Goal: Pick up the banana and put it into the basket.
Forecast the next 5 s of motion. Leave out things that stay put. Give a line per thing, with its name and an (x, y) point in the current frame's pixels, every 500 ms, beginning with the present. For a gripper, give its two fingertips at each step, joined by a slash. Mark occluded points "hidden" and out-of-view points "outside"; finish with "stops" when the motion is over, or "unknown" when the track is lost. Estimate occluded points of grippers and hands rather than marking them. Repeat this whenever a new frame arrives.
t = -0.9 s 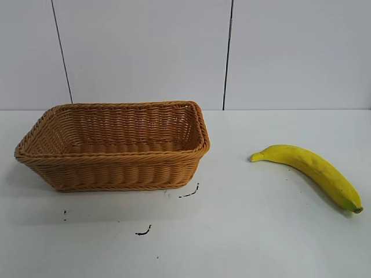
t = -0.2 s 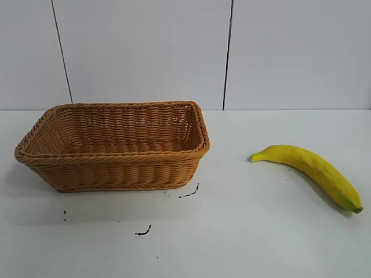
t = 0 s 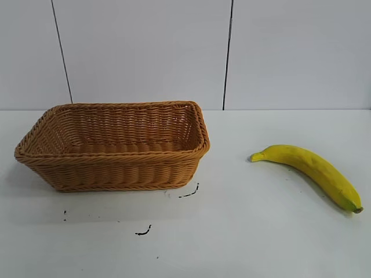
yellow banana: (316, 170) (316, 170) (316, 170) (316, 170) (316, 170) (316, 170) (316, 170) (316, 170) (315, 169) (318, 122) (283, 58)
robot's right gripper: outside outside (347, 97)/outside (335, 107)/(361, 99) (315, 151)/(342, 145) (310, 162)/(338, 158) (298, 168)/(322, 158) (299, 167)/(324, 157) (308, 172)/(320, 168) (312, 126)/(324, 123) (276, 62)/(288, 59)

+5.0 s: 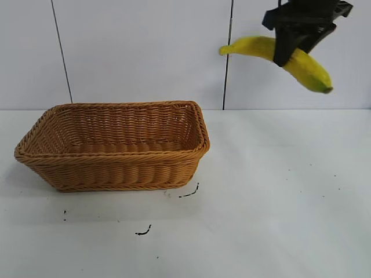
yellow banana: (283, 58) (198, 67) (139, 102) (120, 115) (123, 139) (123, 145) stops
robot's right gripper: (276, 62)/(288, 59) (167, 59)/(175, 52) (132, 106)/(138, 96) (124, 119)/(130, 109) (117, 115)/(136, 98) (173, 60)/(201, 57) (280, 59)/(308, 58) (309, 64)/(340, 65) outside outside outside

